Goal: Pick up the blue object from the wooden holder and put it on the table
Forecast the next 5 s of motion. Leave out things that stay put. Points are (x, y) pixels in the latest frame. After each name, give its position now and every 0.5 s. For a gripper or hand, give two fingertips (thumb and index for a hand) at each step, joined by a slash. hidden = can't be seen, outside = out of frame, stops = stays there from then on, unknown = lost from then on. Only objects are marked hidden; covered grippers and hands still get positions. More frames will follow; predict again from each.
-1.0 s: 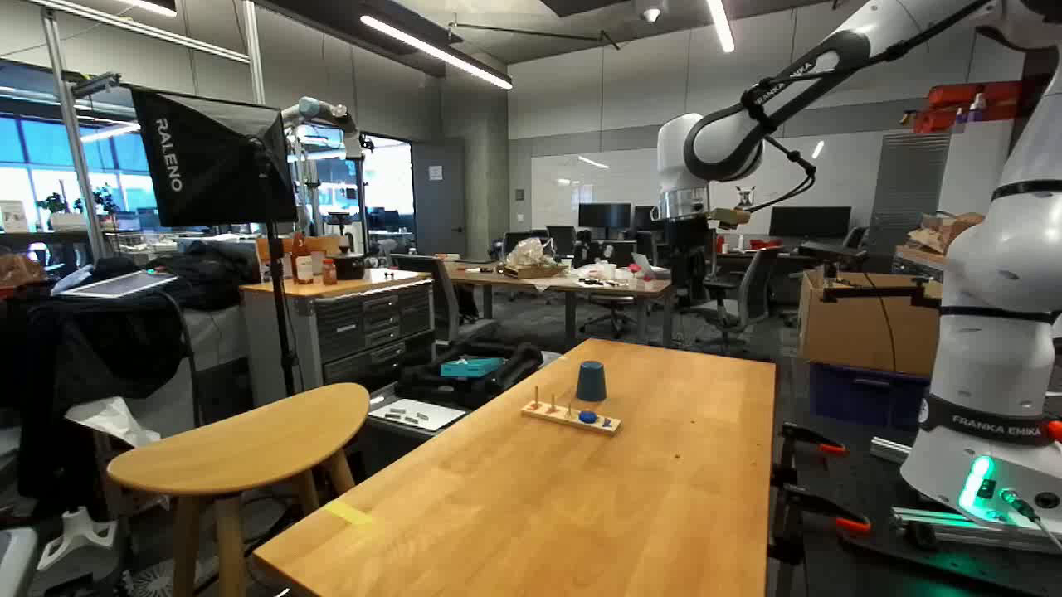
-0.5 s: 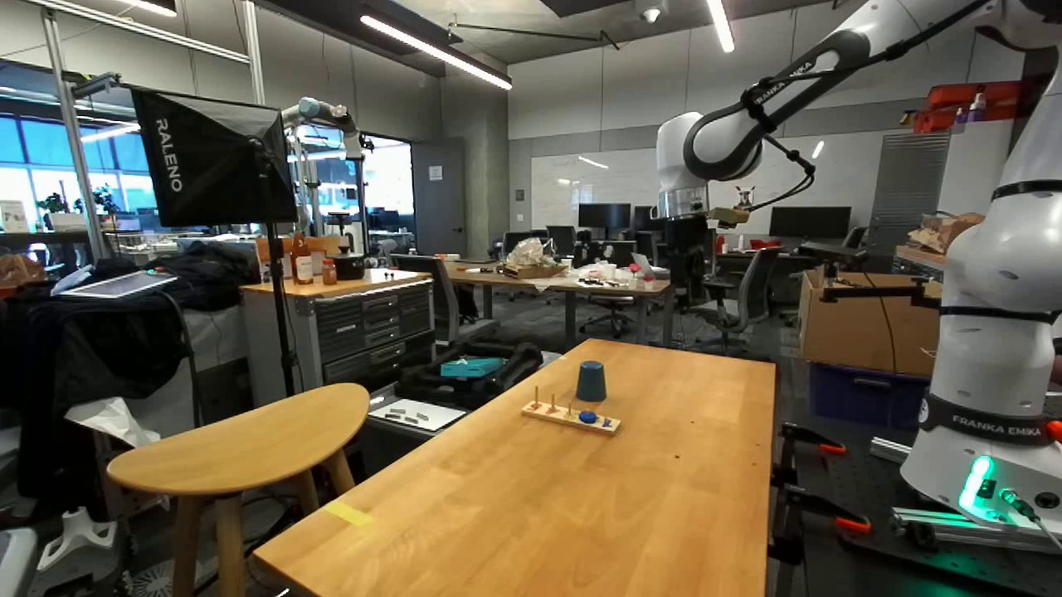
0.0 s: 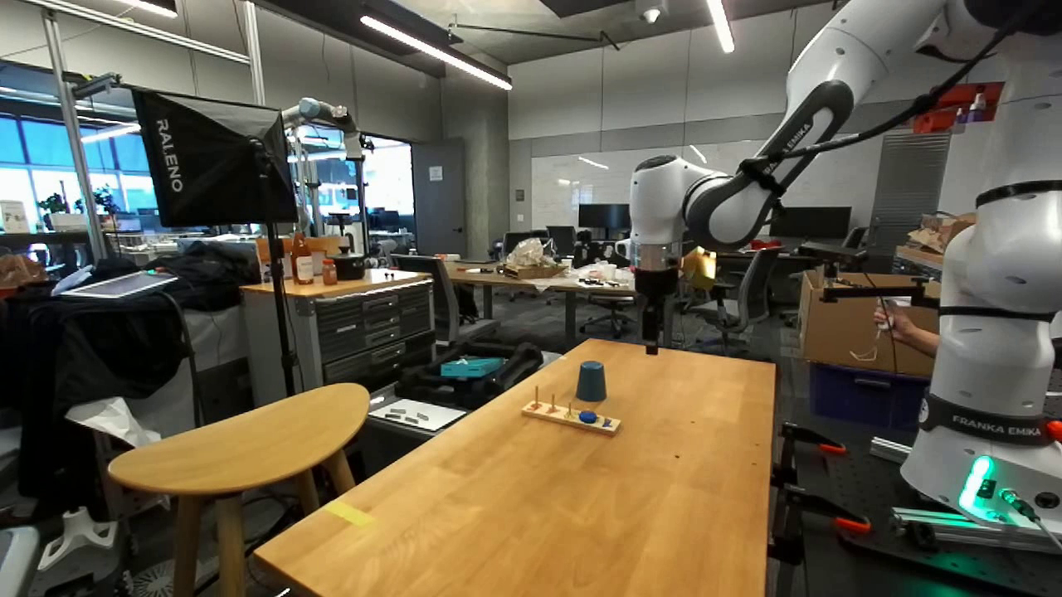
white handheld controller: (889, 312) (878, 318) (878, 322) (883, 323) (887, 321) (883, 317) (879, 313) (870, 321) (864, 326) (863, 327) (870, 320)
human hand: (884, 308)/(874, 317) (873, 315)/(861, 324) (873, 319)/(860, 330) (878, 321)/(866, 332) (882, 320)/(869, 330) (878, 315)/(865, 325) (874, 310)/(862, 320) (866, 318)/(853, 329) (861, 323)/(848, 334) (860, 323)/(846, 335) (866, 317)/(853, 327)
gripper: (658, 328)/(653, 350) (622, 362)/(612, 385) (586, 365)/(569, 382) (581, 373)/(564, 390) (601, 404)/(587, 425) (606, 423)/(594, 447) (601, 417)/(588, 440) (594, 404)/(581, 425) (595, 402)/(580, 423) (592, 414)/(583, 428) (588, 416)/(581, 426)

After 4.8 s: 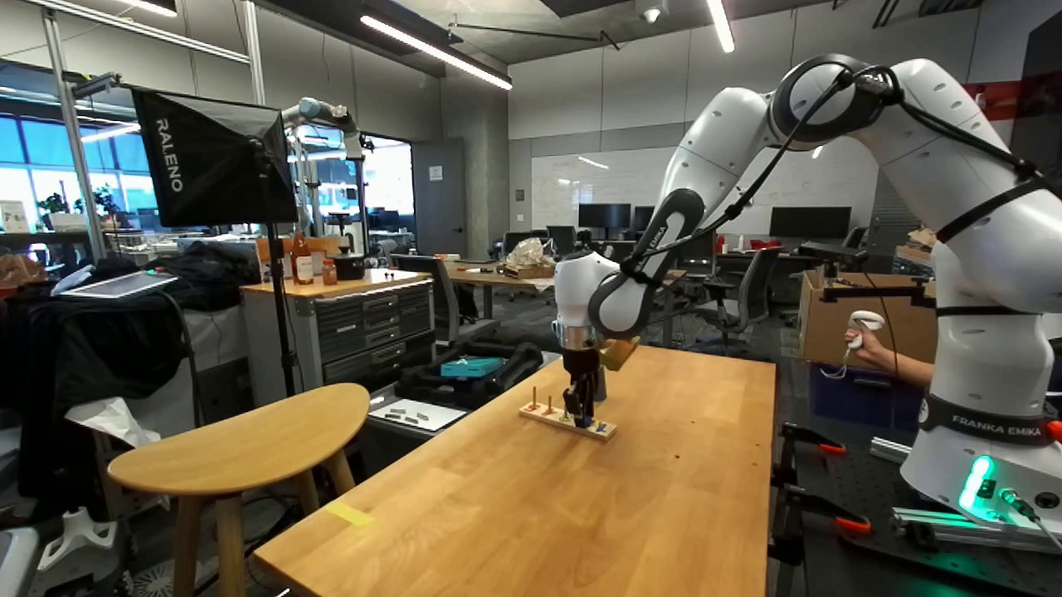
blue ring: (582, 420) (571, 410) (585, 407) (617, 429) stops
white handheld controller: (863, 327) (881, 310) (882, 327) (880, 333) (894, 298) (922, 277) (910, 283) (894, 291) (881, 300) (878, 317) (879, 328)
human hand: (860, 323)/(846, 335) (876, 307)/(864, 316) (878, 325)/(865, 334) (876, 332)/(863, 342) (889, 300)/(878, 308) (919, 278)/(911, 288) (906, 285)/(897, 294) (890, 293)/(879, 301) (876, 302)/(864, 309) (873, 315)/(861, 325) (876, 328)/(863, 338)
gripper: (588, 416)/(582, 426) (582, 413)/(575, 423) (584, 393)/(576, 402) (625, 426)/(618, 436) (626, 414)/(612, 434) (601, 346)/(589, 364) (611, 292)/(599, 305) (620, 286)/(608, 298) (610, 298)/(596, 311) (604, 312)/(583, 322) (612, 332)/(590, 343)

